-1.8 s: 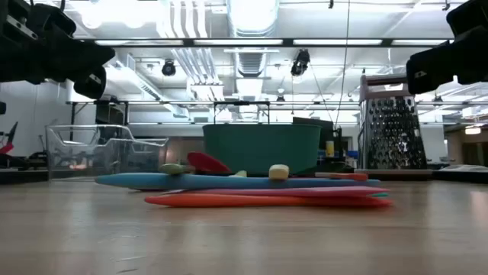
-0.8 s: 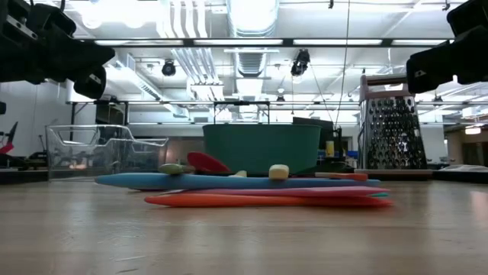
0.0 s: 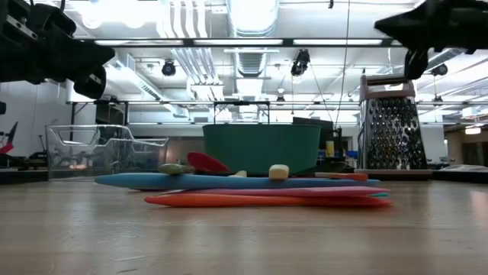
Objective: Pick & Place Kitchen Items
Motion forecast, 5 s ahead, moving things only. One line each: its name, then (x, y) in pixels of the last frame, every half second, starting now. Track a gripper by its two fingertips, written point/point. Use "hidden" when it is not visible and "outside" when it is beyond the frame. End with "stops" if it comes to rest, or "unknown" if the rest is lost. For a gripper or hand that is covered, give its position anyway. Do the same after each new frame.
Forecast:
orange-handled knife: (323, 176) (323, 176) (323, 176) (323, 176) (323, 176) (325, 176) (329, 166) (335, 143) (342, 119) (385, 66) (447, 40)
robot's right gripper: (372, 28)/(372, 28) (328, 66)/(328, 66) (306, 109)/(316, 113) (302, 135)/(320, 136) (309, 163)/(327, 164) (313, 182)/(332, 182) (316, 183)/(324, 183) (317, 181)/(320, 182) (315, 139)/(317, 140) (362, 70)/(364, 73) outside

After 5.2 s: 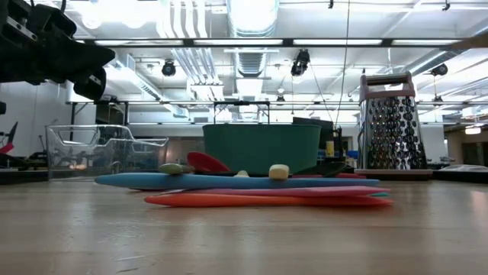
orange-handled knife: (471, 42) (477, 64) hidden hidden hidden hidden hidden hidden hidden hidden hidden
large tan-handled knife: (279, 172) (279, 172) (279, 172) (279, 172) (279, 172) (279, 172) (279, 172) (279, 172) (279, 172) (283, 172) (291, 172)
robot's right gripper: outside outside outside outside outside (337, 65)/(348, 75) (295, 113)/(305, 119) (277, 166)/(298, 175) (267, 163)/(293, 175) (267, 184)/(287, 193) (274, 182)/(281, 185)

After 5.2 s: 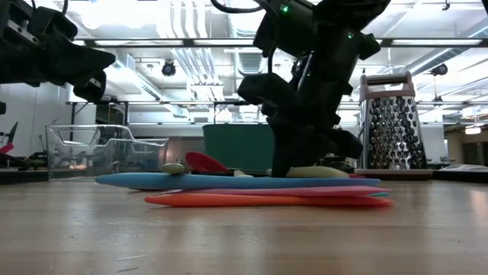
large tan-handled knife: (294, 172) (326, 128) (404, 45) hidden hidden hidden hidden hidden hidden hidden hidden
robot's right gripper: (277, 182)/(282, 184) (304, 139)/(309, 143) (432, 40)/(435, 47) outside outside outside outside outside/(476, 16) (311, 18)/(318, 29) (237, 42)/(240, 46) (222, 125)/(233, 133)

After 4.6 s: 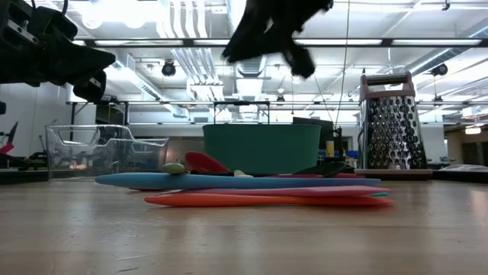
small cream-handled knife: (240, 175) (240, 175) (240, 175) (240, 175) (241, 175) (242, 175) (242, 175) (245, 175) (251, 176) (257, 154) (261, 141)
red spoon: (248, 170) (248, 170) (248, 170) (248, 170) (248, 170) (248, 170) (248, 170) (248, 170) (248, 170) (234, 170) (225, 170)
robot's right gripper: (224, 59)/(227, 62) (217, 131)/(233, 140) (225, 151)/(251, 160) (227, 172)/(255, 180) (231, 173)/(252, 179) (231, 173)/(248, 178) (235, 174)/(246, 177) (234, 176)/(251, 180) (242, 184)/(256, 187) (241, 173)/(247, 175) (272, 118)/(278, 121)

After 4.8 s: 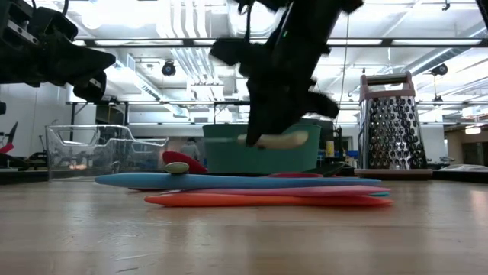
robot's right gripper: (252, 145)/(258, 147) (345, 66)/(348, 71) outside outside outside outside outside (370, 28)/(370, 28) (241, 29)/(241, 29) (183, 58)/(192, 70) (143, 118)/(176, 142)

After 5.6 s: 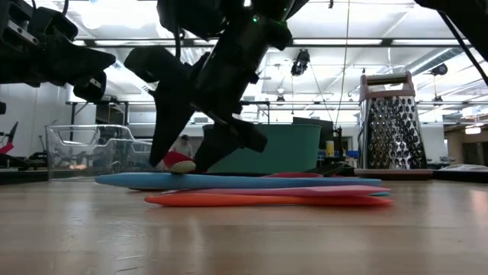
olive-handled knife: (181, 167) (184, 167) (191, 170) (207, 154) (223, 138) (259, 108) (325, 54) (366, 11) (419, 14) hidden hidden
robot's right gripper: (157, 164)/(188, 179) (159, 172)/(188, 184) (170, 180)/(185, 185) (179, 166)/(184, 169) (215, 143)/(218, 144) (259, 122)/(261, 122) (327, 56)/(328, 57) outside outside outside outside

